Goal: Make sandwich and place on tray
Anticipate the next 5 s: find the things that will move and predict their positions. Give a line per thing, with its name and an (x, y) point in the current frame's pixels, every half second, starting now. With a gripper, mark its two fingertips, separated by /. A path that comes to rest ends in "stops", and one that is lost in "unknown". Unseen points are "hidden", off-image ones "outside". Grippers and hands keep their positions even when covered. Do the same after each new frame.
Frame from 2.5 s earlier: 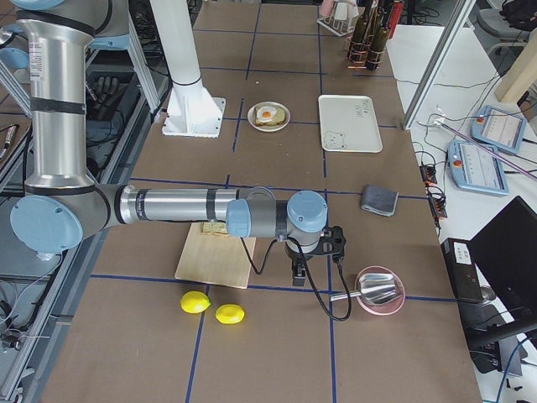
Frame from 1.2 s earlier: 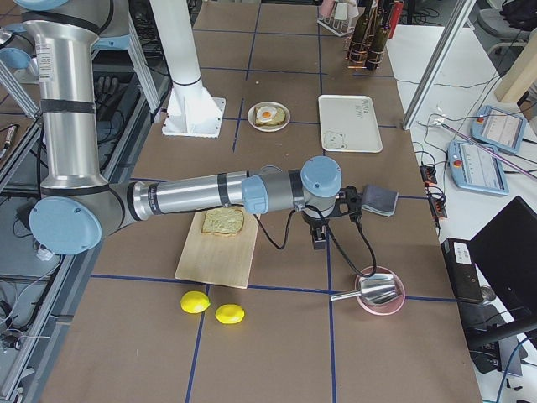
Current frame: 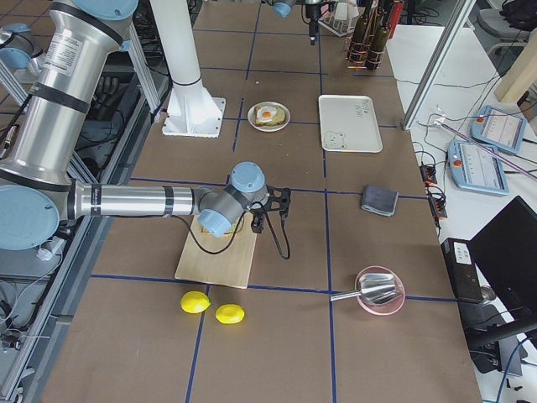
slice of bread: (223, 222) (223, 222) (223, 222) (223, 222) (223, 222) (223, 222) (225, 218) (238, 202) (269, 165) (294, 132) (286, 124)
robot's left gripper: (313, 42)/(311, 46) (306, 54)/(305, 57) stops
robot's right gripper: (265, 203)/(261, 227) (238, 212)/(234, 235) (223, 215)/(219, 238) (221, 222)/(218, 241) (219, 224)/(217, 241) (218, 231)/(217, 235) (219, 227)/(219, 230) (229, 216)/(229, 218) (256, 185)/(256, 187) (289, 136)/(289, 138) (282, 111)/(281, 113)

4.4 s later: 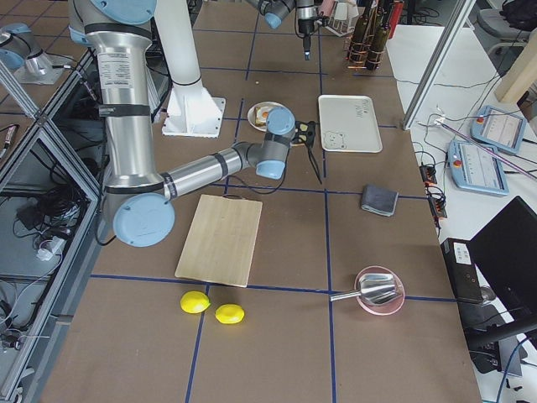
slice of bread: (295, 133) (288, 125) (280, 117) (275, 113) stops
robot's left gripper: (306, 57)/(305, 61) (306, 57)/(305, 61) (306, 57)/(305, 61) (306, 57)/(305, 61) (306, 57)/(305, 61) (305, 58)/(305, 62) (298, 68)/(298, 72) (281, 88)/(281, 91) (268, 104)/(268, 106) stops
robot's right gripper: (286, 144)/(286, 146) (283, 112)/(283, 114) (276, 113)/(275, 115) (274, 113)/(273, 114) (270, 116)/(270, 117) (269, 113)/(268, 119) (282, 102)/(278, 120) (300, 116)/(297, 134) (301, 128)/(302, 146) stops

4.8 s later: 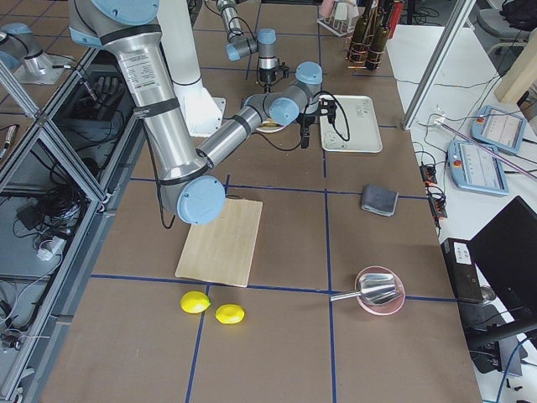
slice of bread: (272, 113) (281, 107) (292, 102) (315, 105) (339, 108) (355, 110) stops
white plate with egg on toast: (268, 117) (278, 113) (288, 109) (311, 113) (335, 116) (352, 119) stops
robot's left gripper: (266, 106)/(266, 107) (267, 104)/(267, 104) (282, 98)/(282, 99) (313, 103)/(313, 103) (331, 106)/(332, 106) (332, 107)/(336, 107) (323, 90)/(333, 92) (320, 61)/(323, 66) (328, 30)/(324, 40) (333, 18)/(326, 29) (329, 18)/(323, 29)
robot's right gripper: (303, 129)/(303, 148) (302, 140)/(303, 158) (304, 175)/(309, 195) (307, 219)/(313, 243) (306, 231)/(309, 257) (307, 230)/(311, 256) (308, 230)/(312, 256) (308, 231)/(312, 257) (307, 234)/(311, 261) stops

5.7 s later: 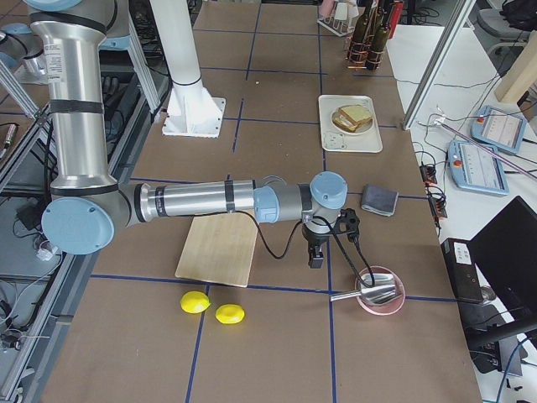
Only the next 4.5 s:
robot's left gripper: outside/(313, 4) outside outside outside outside outside outside outside stops
robot's right gripper: (308, 236)/(311, 263) (308, 237)/(311, 264) (306, 241)/(306, 269) (297, 250)/(295, 280) (301, 248)/(298, 279) stops

